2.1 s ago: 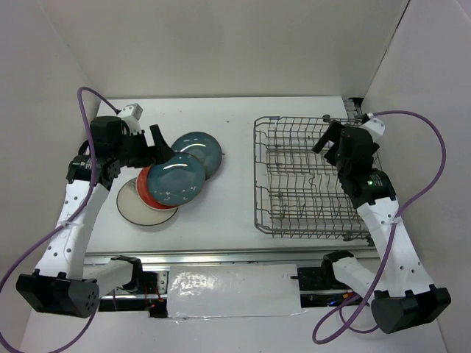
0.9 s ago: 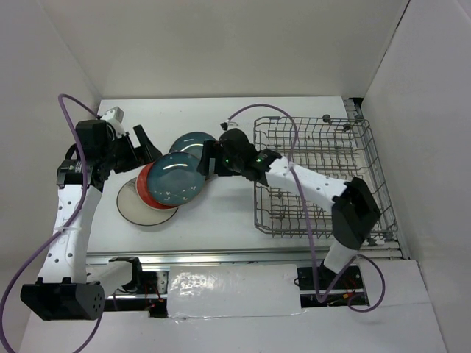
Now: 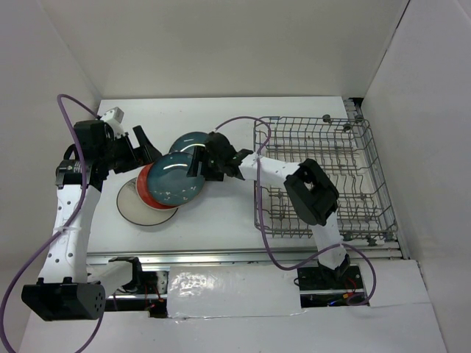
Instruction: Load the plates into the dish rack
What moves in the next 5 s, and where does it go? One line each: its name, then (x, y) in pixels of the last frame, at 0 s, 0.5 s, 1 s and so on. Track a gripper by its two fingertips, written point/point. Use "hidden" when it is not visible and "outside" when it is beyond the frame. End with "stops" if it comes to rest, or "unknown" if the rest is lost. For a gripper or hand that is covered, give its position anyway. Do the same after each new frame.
dark teal plate: (176, 179) (175, 178) (175, 177) (188, 166) (215, 141) (289, 120) (323, 143) (322, 148) (325, 152) (320, 159) (315, 162)
robot's left gripper: (138, 161)/(160, 154) (139, 161)/(161, 154) (139, 161)/(161, 154) (140, 162)/(162, 155) (140, 161)/(162, 154) (142, 160)/(163, 153) (143, 159)/(164, 152) (145, 160)/(166, 154) (146, 163)/(167, 157) (148, 165)/(168, 160) (149, 166)/(169, 161)
robot's right gripper: (188, 175)/(205, 179) (190, 179)/(198, 181) (195, 175)/(197, 175) (201, 169)/(203, 170) (233, 140)/(235, 140) (332, 128)/(334, 128) (340, 146)/(342, 146) (339, 149)/(341, 150) (342, 154)/(344, 154) (335, 158)/(337, 158) (329, 160)/(331, 160)

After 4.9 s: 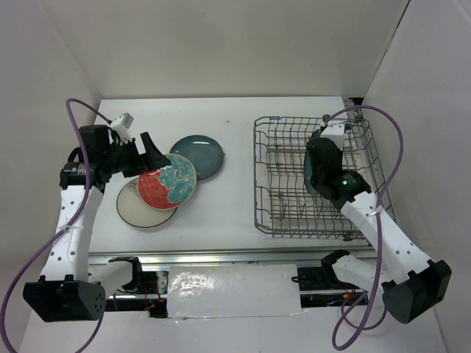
red plate with turquoise flower: (167, 182) (167, 182) (167, 182) (167, 182) (167, 182) (167, 182) (167, 182) (167, 182) (167, 180) (178, 169) (202, 141)
robot's left gripper: (149, 166)/(169, 161) (149, 167)/(169, 162) (149, 167)/(169, 162) (149, 168)/(169, 162) (139, 180)/(161, 169) (128, 179)/(147, 164) (132, 160)/(151, 146) (136, 163)/(154, 150) stops
robot's right gripper: (330, 160)/(332, 160) (328, 161)/(330, 161) (319, 159)/(335, 161) (314, 158)/(342, 162) (285, 130)/(317, 130) (200, 166)/(225, 159) (185, 171)/(207, 169) (178, 173)/(195, 172) (187, 174)/(189, 174) (196, 161)/(196, 161) (221, 132)/(221, 132)

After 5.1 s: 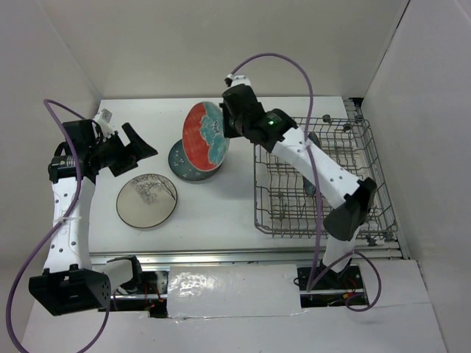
red plate with turquoise flower: (206, 136) (264, 115) (292, 116) (289, 129) (301, 127) (328, 101) (376, 110) (369, 134) (350, 156) (349, 154) (344, 160)
robot's left gripper: (137, 163)/(156, 151) (148, 163)/(165, 152) (158, 165)/(175, 156) (167, 167)/(184, 159) (170, 168)/(188, 161) stops
robot's right gripper: (226, 126)/(226, 126) (297, 106)/(297, 106) (314, 111)/(314, 111) (310, 122)/(310, 122) (310, 128)/(310, 128) (346, 99)/(346, 99) (402, 111)/(402, 111) (386, 142)/(386, 142) (371, 153)/(371, 153) (370, 149)/(370, 149) (364, 153)/(364, 153)

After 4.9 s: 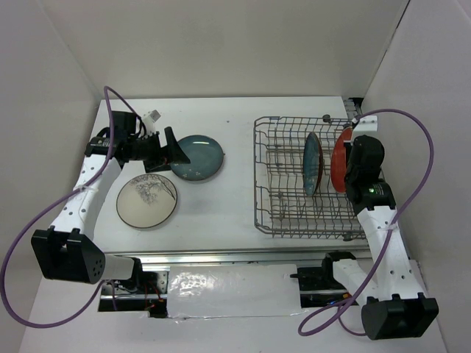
red plate with turquoise flower: (344, 160) (340, 162) (338, 163) (336, 164) stops
robot's right gripper: (364, 153)/(364, 153) (359, 155)/(359, 155) (353, 155)/(355, 155) (348, 153)/(361, 153) (345, 153)/(367, 154) (341, 152)/(369, 153) (339, 151)/(368, 153) (336, 152)/(361, 154) (340, 152)/(350, 153) (344, 154)/(347, 153) (345, 152)/(347, 151)

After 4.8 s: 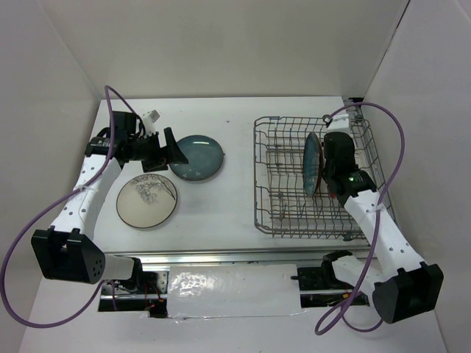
red plate with turquoise flower: (333, 165) (333, 161) (335, 160) (334, 160) (330, 162) (329, 164) (328, 164) (328, 164) (327, 164) (323, 165) (322, 165)
robot's right gripper: (345, 154)/(347, 153) (346, 147)/(349, 146) (347, 146)/(350, 146) (346, 144)/(348, 144) (342, 150)/(344, 149) (340, 153)/(343, 152) (337, 150)/(351, 150) (337, 148)/(354, 148) (334, 142)/(356, 143) (338, 131)/(361, 132) (336, 131)/(361, 134)

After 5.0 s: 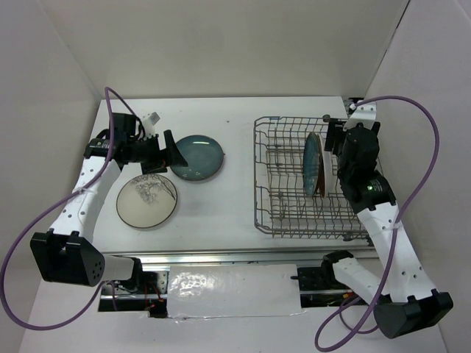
robot's right gripper: (336, 132)/(360, 134) (326, 146)/(350, 148) (325, 153)/(350, 156) (324, 157)/(348, 160) (332, 157)/(352, 160) (331, 156)/(351, 160) (335, 156)/(339, 157) (337, 155)/(339, 156) (331, 154)/(345, 156) (330, 154)/(351, 157) (330, 153)/(356, 158)

